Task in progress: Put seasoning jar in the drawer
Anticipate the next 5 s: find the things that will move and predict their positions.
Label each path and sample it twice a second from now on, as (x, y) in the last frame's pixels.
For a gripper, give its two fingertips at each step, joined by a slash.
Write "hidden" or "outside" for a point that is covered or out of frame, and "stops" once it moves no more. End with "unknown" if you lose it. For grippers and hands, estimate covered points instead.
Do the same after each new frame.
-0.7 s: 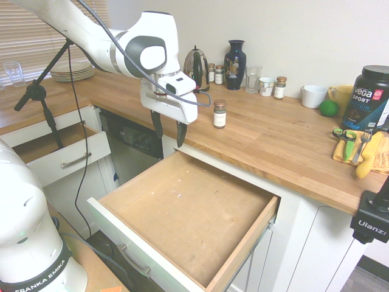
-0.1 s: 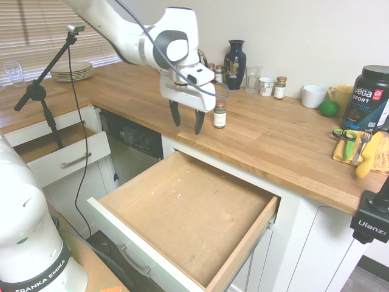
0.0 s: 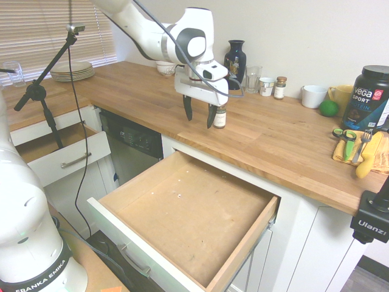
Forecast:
seasoning jar with white label: (219, 114) (219, 114) (219, 114) (219, 114) (222, 115) (222, 113) (215, 110) (204, 109) (191, 136) (188, 165) (188, 180)
robot gripper: (190, 120)/(208, 128) (197, 120)/(215, 127) (205, 120)/(222, 127) (211, 121)/(227, 127) (216, 123)/(228, 128) (216, 121)/(226, 125) (209, 119)/(219, 123) (198, 119)/(209, 123) (185, 144)/(197, 149) (183, 172)/(194, 177) (182, 186)/(194, 192)

